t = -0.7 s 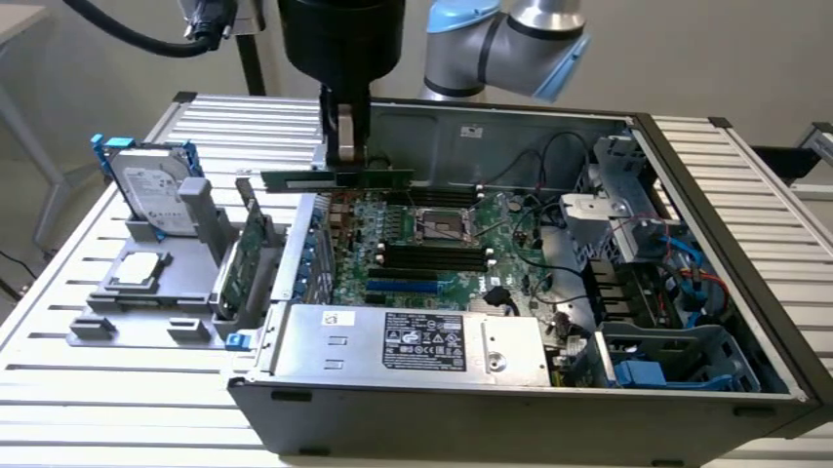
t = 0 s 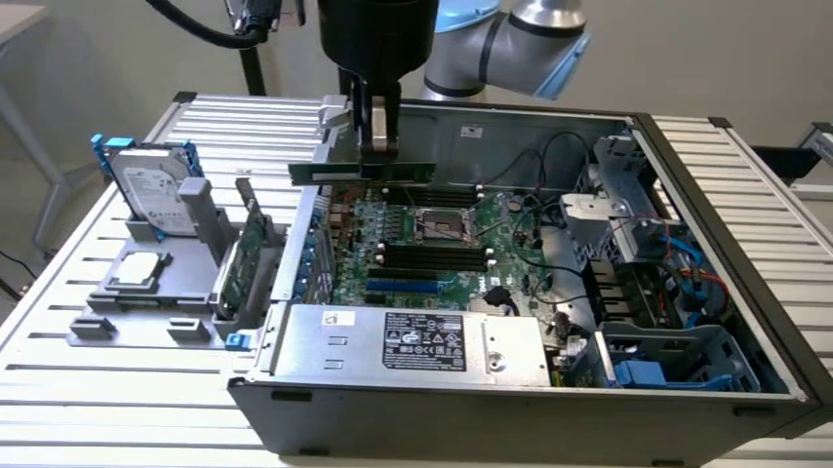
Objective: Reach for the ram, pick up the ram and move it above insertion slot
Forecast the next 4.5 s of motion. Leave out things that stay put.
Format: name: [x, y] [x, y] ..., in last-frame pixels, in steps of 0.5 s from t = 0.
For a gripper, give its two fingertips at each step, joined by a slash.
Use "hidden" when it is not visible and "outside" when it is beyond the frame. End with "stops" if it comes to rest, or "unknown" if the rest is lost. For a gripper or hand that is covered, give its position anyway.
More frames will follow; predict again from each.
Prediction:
green RAM stick: [362, 174] [370, 164] [377, 155] [384, 148] [392, 148] [399, 148] [407, 148] [421, 149] [434, 149] [448, 149]
gripper: [396, 167]/[397, 170] [402, 158]/[403, 161] [407, 149]/[408, 152] [412, 143]/[413, 145] [418, 144]/[418, 147] [423, 148]/[424, 150] [432, 143]/[433, 145] [449, 141]/[449, 144] [465, 143]/[466, 145] [472, 146]/[473, 148]

